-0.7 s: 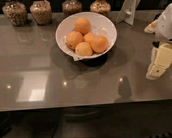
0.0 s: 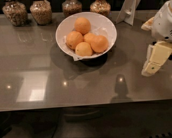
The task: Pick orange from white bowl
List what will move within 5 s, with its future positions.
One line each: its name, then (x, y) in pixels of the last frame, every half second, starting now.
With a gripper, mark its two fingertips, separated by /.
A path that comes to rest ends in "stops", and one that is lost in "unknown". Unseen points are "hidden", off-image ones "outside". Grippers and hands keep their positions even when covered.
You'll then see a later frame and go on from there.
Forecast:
robot gripper: (145, 75)/(142, 27) (132, 64)/(132, 20) (119, 55)/(121, 18) (108, 46)/(110, 20) (103, 43)/(104, 25) (101, 44)/(102, 27) (100, 45)/(101, 29) (99, 46)/(100, 31) (99, 48)/(99, 33) (99, 51)/(100, 35) (99, 52)/(100, 36)

